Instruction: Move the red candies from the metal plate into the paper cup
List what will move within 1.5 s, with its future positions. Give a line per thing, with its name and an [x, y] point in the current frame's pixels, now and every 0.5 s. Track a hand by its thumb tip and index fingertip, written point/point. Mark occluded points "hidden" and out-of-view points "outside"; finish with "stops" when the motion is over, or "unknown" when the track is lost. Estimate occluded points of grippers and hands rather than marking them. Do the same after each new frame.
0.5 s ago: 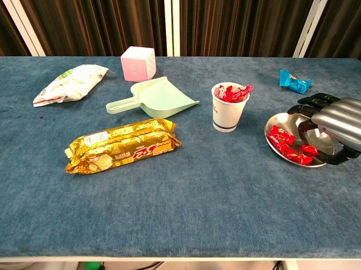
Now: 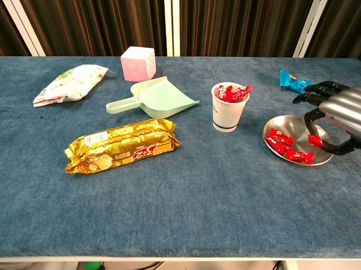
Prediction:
red wrapped candy: [315, 141] [290, 66] [239, 71] [227, 87]
five-fingered robot hand: [321, 145]/[314, 134] [297, 73]/[289, 59] [246, 74]/[240, 65] [238, 79]/[231, 72]

